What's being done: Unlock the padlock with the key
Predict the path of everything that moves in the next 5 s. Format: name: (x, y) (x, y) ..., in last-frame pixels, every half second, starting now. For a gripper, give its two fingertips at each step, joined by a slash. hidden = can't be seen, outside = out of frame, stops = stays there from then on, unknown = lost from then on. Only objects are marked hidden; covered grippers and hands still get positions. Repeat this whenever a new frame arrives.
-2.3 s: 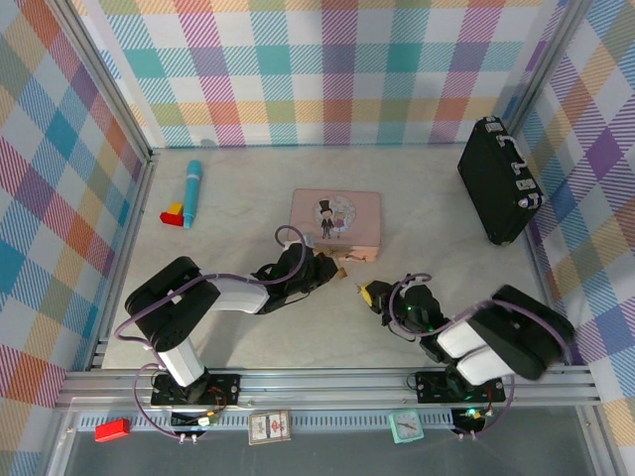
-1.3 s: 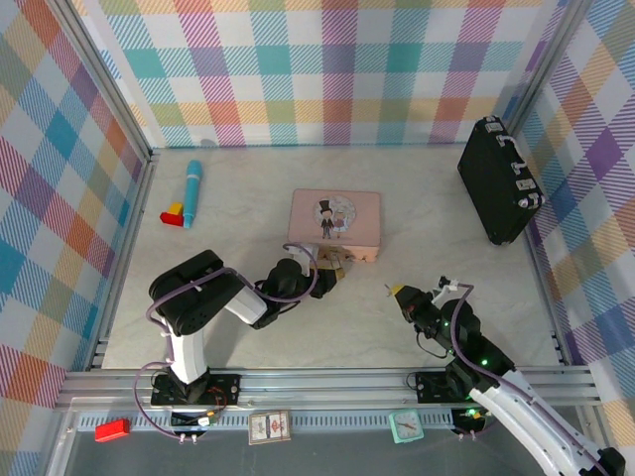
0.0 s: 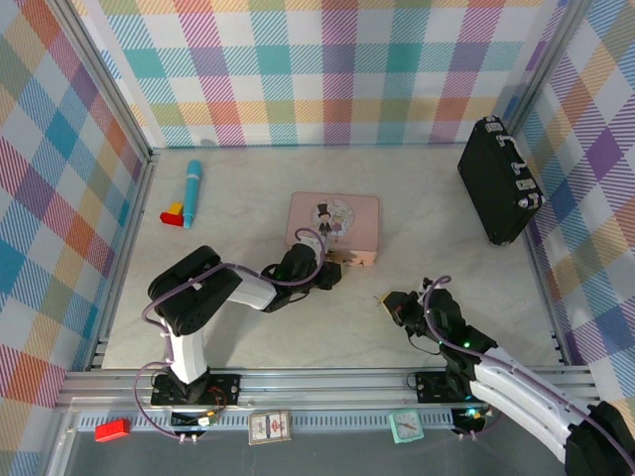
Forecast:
pink tin box: (332, 228) (334, 225) (329, 215) (326, 209) stops
brass padlock: (334, 267) (340, 270) (344, 259) (346, 254) stops
small key: (378, 299) (370, 292) (364, 284) (358, 269) (359, 264) stops
robot's left gripper: (339, 269)/(341, 269) (347, 267)/(349, 266) (349, 255)/(350, 254) (349, 249)/(351, 248) stops
robot's right gripper: (382, 299)/(382, 299) (374, 290)/(374, 291) (369, 284)/(369, 284) (362, 269)/(362, 269) (364, 262)/(364, 263) stops

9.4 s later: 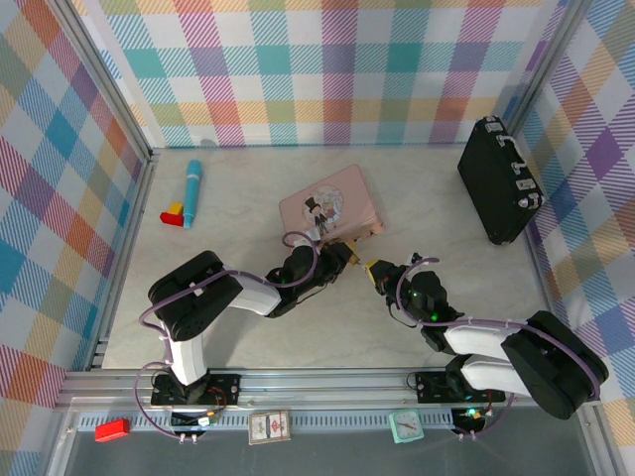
pink tin box: (331, 210) (332, 211) (332, 211) (332, 211) (332, 212) (333, 212) (337, 218) (344, 236) (342, 236) stops
brass padlock: (350, 256) (351, 256) (352, 257) (352, 257) (352, 257) (353, 257) (354, 260) (354, 268) (346, 276) (342, 280) (339, 283)
small key: (361, 266) (362, 266) (362, 266) (362, 266) (362, 265) (360, 264) (360, 266) (359, 275) (352, 285) (348, 291) (344, 293)
robot's left gripper: (353, 250)/(354, 249) (354, 250)/(355, 248) (354, 251)/(355, 249) (354, 251)/(355, 250) (353, 251)/(354, 249) (355, 253)/(356, 251) (355, 254)/(356, 252) (350, 262)/(352, 260) (343, 267)/(345, 265) (341, 273)/(343, 271) (337, 276)/(339, 275)
robot's right gripper: (368, 263)/(368, 264) (368, 264)/(369, 264) (369, 263)/(369, 263) (370, 263)/(370, 264) (368, 264)/(368, 264) (364, 264)/(364, 264) (365, 264)/(365, 264) (364, 267)/(370, 274) (356, 291)/(367, 287) (348, 304)/(357, 294) (344, 298)/(351, 288)

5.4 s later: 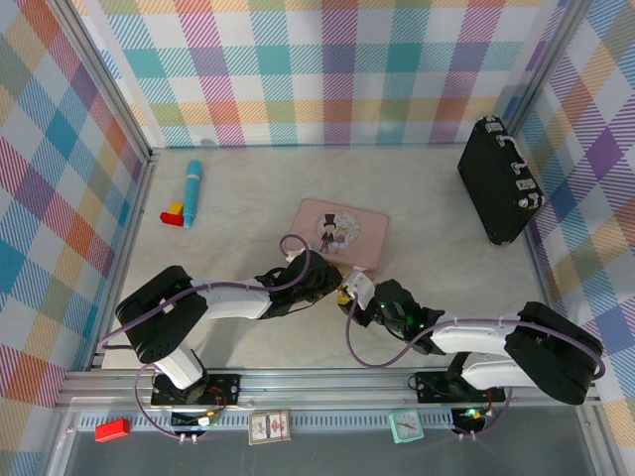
robot's left gripper: (337, 276)/(339, 275) (337, 276)/(339, 275) (336, 276)/(338, 275) (338, 276)/(340, 275) (337, 278)/(339, 277) (336, 278)/(337, 276) (335, 277)/(337, 276) (335, 276)/(337, 275) (335, 276)/(342, 271) (320, 277)/(332, 270) (277, 255)/(298, 251)
robot's right gripper: (339, 298)/(347, 288) (340, 293)/(343, 289) (340, 290)/(341, 290) (342, 290)/(343, 290) (341, 292)/(341, 292) (338, 293)/(340, 292) (335, 293)/(339, 291) (334, 293)/(339, 289) (338, 288)/(347, 283) (349, 294)/(360, 290) (340, 280)/(352, 277)

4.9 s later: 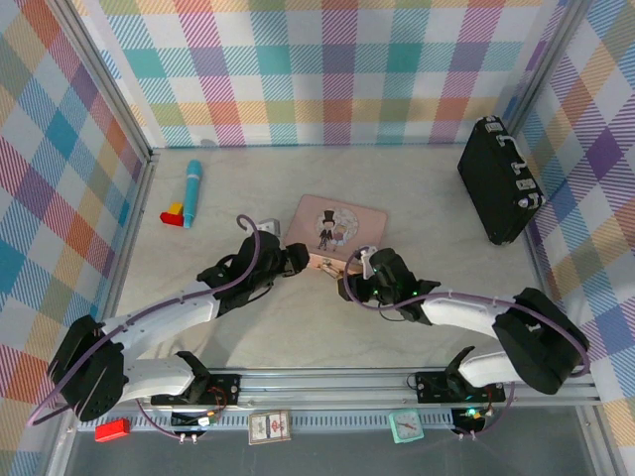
pink tin box: (336, 234) (339, 227) (340, 226) (340, 226) (340, 226) (341, 225) (342, 224) (348, 224) (355, 222) stops
brass padlock: (334, 272) (343, 267) (346, 265) (347, 264) (348, 263) (350, 262) (351, 261) (361, 258) (374, 251) (381, 246) (382, 243)
small key: (341, 280) (348, 276) (350, 275) (350, 275) (351, 275) (352, 274) (353, 273) (363, 269) (375, 261) (382, 255) (383, 252)
robot's left gripper: (284, 254)/(303, 250) (268, 257)/(289, 254) (269, 262)/(290, 258) (268, 259)/(290, 256) (279, 231)/(300, 226) (293, 217)/(312, 214) (294, 223)/(310, 219) (298, 237)/(315, 233) (320, 247)/(336, 244) stops
robot's right gripper: (340, 283)/(353, 280) (344, 265)/(356, 261) (347, 277)/(358, 274) (347, 274)/(352, 273) (346, 276)/(349, 276) (349, 274)/(352, 274) (351, 273)/(354, 273) (360, 270)/(363, 271) (374, 261)/(377, 262) (377, 256)/(379, 257) (378, 250)/(380, 251)

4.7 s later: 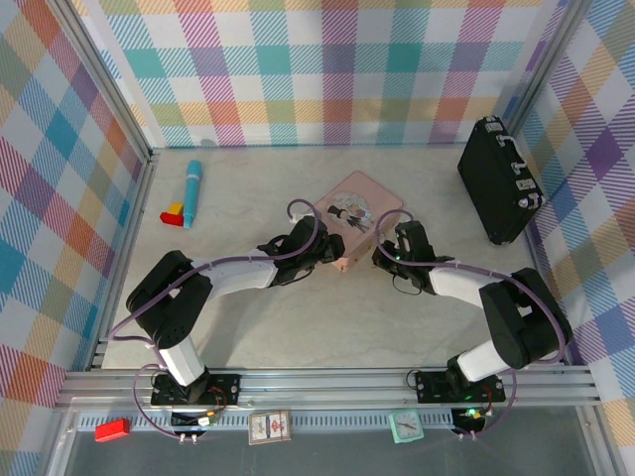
pink tin box: (357, 219) (356, 218) (356, 216) (355, 215) (357, 215) (360, 215) (363, 215) (367, 216) (370, 217) (373, 219) (375, 225)
brass padlock: (382, 245) (381, 242) (380, 240) (379, 237) (380, 234) (384, 233) (388, 236) (391, 238) (394, 239) (397, 240) (403, 247)
small key: (383, 254) (382, 252) (381, 249) (380, 246) (381, 242) (386, 239) (393, 239) (397, 241) (400, 243) (404, 244) (408, 252)
robot's left gripper: (322, 249)/(338, 245) (324, 248)/(340, 245) (327, 248)/(342, 245) (328, 248)/(343, 245) (330, 249)/(345, 245) (331, 249)/(346, 245) (332, 250)/(347, 246) (333, 250)/(348, 247) (334, 251)/(349, 248) (334, 252)/(349, 248) (323, 268)/(339, 265)
robot's right gripper: (377, 253)/(379, 254) (380, 251)/(383, 252) (384, 248)/(386, 248) (380, 244)/(383, 246) (381, 237)/(383, 239) (387, 233)/(389, 234) (389, 231)/(391, 233) (393, 235)/(394, 237) (394, 236)/(395, 238) (395, 238)/(396, 240) (408, 248)/(411, 249)

